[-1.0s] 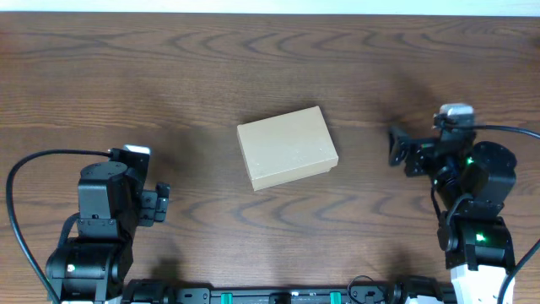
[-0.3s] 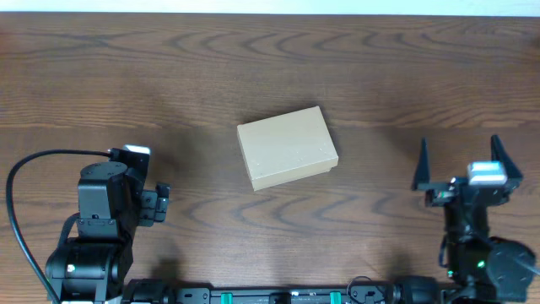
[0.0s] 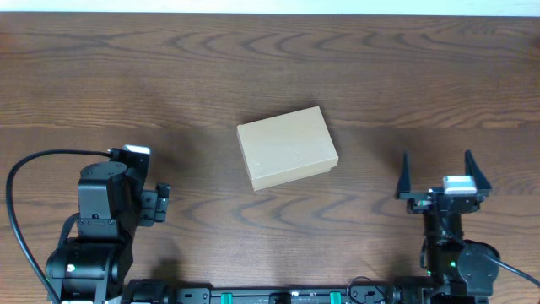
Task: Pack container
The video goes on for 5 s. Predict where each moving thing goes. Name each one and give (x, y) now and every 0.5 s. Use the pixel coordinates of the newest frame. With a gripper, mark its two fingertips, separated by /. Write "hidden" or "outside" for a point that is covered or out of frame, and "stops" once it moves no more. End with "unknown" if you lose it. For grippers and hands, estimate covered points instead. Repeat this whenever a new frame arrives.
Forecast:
robot's left gripper: (107, 176)/(157, 184) (107, 176)/(157, 184) (107, 176)/(157, 184) (107, 176)/(157, 184) (107, 176)/(157, 184) (113, 148)/(164, 157) (87, 124)/(153, 135) (111, 147)/(168, 153) (136, 161)/(183, 167) (136, 170)/(181, 175) (134, 171)/(179, 175)
robot's right gripper: (406, 153)/(463, 151) (391, 165)/(441, 164) (386, 169)/(433, 169) stops

